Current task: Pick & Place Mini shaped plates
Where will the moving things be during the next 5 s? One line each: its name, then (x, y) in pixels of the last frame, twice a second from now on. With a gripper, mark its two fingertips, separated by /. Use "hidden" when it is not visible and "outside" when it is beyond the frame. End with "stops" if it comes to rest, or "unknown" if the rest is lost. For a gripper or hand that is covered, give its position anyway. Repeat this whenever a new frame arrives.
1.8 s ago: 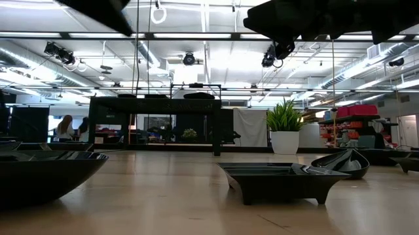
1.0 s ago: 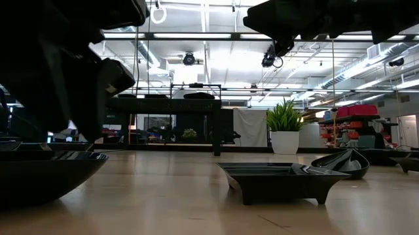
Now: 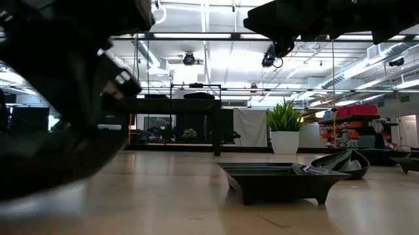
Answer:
black rounded plate: (51, 163) (210, 52) (206, 67) (202, 83) (200, 93) (204, 94) (207, 93) (206, 95) (206, 96) (202, 97) (200, 97)
robot's left gripper: (87, 132)/(86, 131) (198, 50)/(198, 49) (185, 73)/(185, 73) (185, 89)/(186, 89) (186, 91)/(187, 90) (189, 90)/(195, 86) (198, 82)/(204, 78) (213, 68)/(214, 68) (226, 89)/(227, 89) (216, 95)/(217, 95) (211, 87)/(211, 87)
robot's right gripper: (249, 16)/(245, 23) (254, 35)/(250, 42) (254, 30)/(249, 36) (253, 29)/(249, 35) stops

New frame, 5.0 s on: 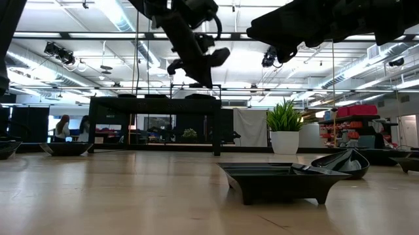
black teardrop dish: (342, 164) (342, 164) (342, 164) (342, 164) (342, 164) (342, 164) (323, 147) (249, 99) (213, 80) (213, 81) (202, 78)
robot's left gripper: (211, 87)/(211, 87) (180, 56)/(181, 56) (146, 79)/(146, 79) (135, 112)/(136, 112) (136, 112)/(136, 111) (137, 108)/(137, 108) (146, 99)/(146, 99) (172, 58)/(172, 57) (197, 65)/(201, 59) (213, 73)/(220, 73) (214, 72)/(215, 72)
robot's right gripper: (252, 26)/(248, 33) (253, 28)/(249, 35) (250, 16)/(246, 23) (243, 26)/(244, 34) (345, 92)/(355, 108) (349, 159)/(368, 172) (326, 150)/(328, 152) (236, 74)/(237, 74) (221, 70)/(221, 70) stops

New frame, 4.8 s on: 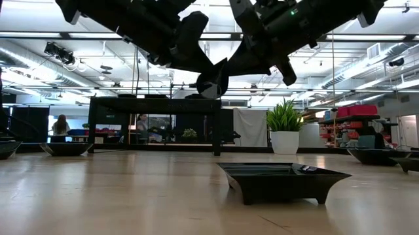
black teardrop dish: (213, 80) (187, 75) (161, 70) (136, 65) (131, 81) (128, 94) stops
robot's left gripper: (214, 71)/(216, 71) (213, 75)/(213, 75) (166, 67)/(166, 66) (135, 66)/(135, 66) (125, 85)/(125, 85) (125, 90)/(127, 90) (125, 85)/(129, 84) (142, 67)/(142, 67) (152, 76)/(153, 75) (190, 129)/(191, 129) (200, 126)/(201, 126)
robot's right gripper: (222, 72)/(223, 72) (221, 57)/(227, 63) (228, 37)/(234, 46) (228, 38)/(233, 45) (228, 38)/(233, 45) (228, 38)/(233, 44) (228, 37)/(233, 44) (228, 37)/(233, 45) (241, 53)/(246, 58) (345, 101)/(347, 102) outside/(404, 126)

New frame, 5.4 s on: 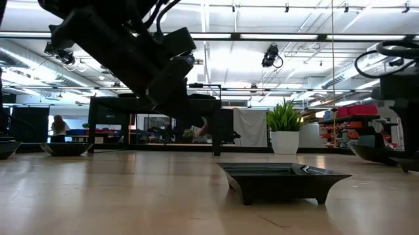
black rounded plate: (379, 154) (362, 141) (308, 111) (265, 96) (261, 93) (258, 86) (258, 77) (258, 78) (223, 33) (203, 55) (199, 81)
robot's left gripper: (202, 125)/(203, 125) (204, 123)/(205, 123) (265, 59)/(266, 54) (260, 77)/(258, 73) (261, 83)/(258, 82) (258, 74)/(258, 74) (257, 67)/(257, 67) (258, 68)/(257, 68) (222, 23)/(222, 23) (199, 56)/(199, 56) (196, 85)/(196, 86)
robot's right gripper: outside/(410, 155) (398, 152)/(397, 151) (309, 83)/(309, 83) (284, 87)/(284, 87) (285, 84)/(285, 84) (282, 68)/(275, 68) (302, 6)/(285, 14) outside outside (290, 16)/(287, 20) (273, 19)/(271, 23)

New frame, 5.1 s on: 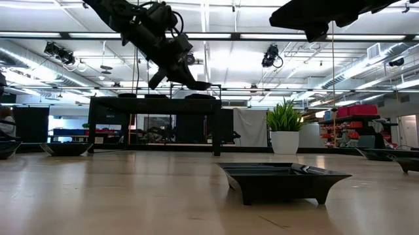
black rounded plate: (198, 86) (200, 88) (200, 92) (200, 94) stops
robot's left gripper: (196, 85)/(196, 86) (198, 83)/(196, 85) (197, 83)/(193, 88) (193, 63)/(191, 68) (199, 78)/(199, 78) (197, 88)/(197, 88) (194, 90)/(194, 90) (200, 71)/(200, 71) (207, 43)/(207, 43) (212, 76)/(211, 76) (239, 101)/(239, 101)
robot's right gripper: (273, 19)/(271, 22) (273, 18)/(271, 22) (273, 18)/(271, 22) (273, 18)/(271, 22) (273, 18)/(271, 22) (273, 18)/(271, 22) (273, 19)/(271, 22) (273, 19)/(272, 23) (264, 6)/(263, 12) (340, 47)/(335, 55) outside

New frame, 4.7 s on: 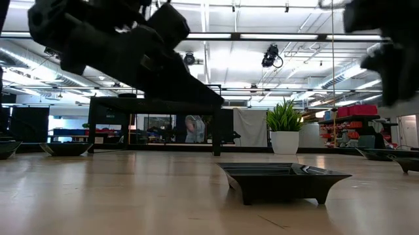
black square footed dish: (412, 164) (415, 163) (361, 123) (307, 82) (253, 42) (239, 34) (228, 30) (214, 38) (188, 53) (162, 68) (157, 88)
robot's left gripper: (223, 102)/(223, 102) (240, 101)/(240, 101) (240, 101)/(240, 101) (238, 68)/(238, 68) (217, 17)/(222, 12) (223, 34)/(231, 27) (220, 33)/(221, 32) (216, 41)/(216, 40) (182, 36)/(182, 35) (154, 64)/(154, 64) (150, 90)/(151, 90)
robot's right gripper: (403, 98)/(387, 105) outside outside (326, 120)/(325, 120) (266, 45)/(266, 45) (249, 38)/(249, 38) (243, 33)/(243, 33) (249, 29)/(256, 31) (258, 41)/(267, 43) (249, 48)/(256, 51) (247, 47)/(254, 51)

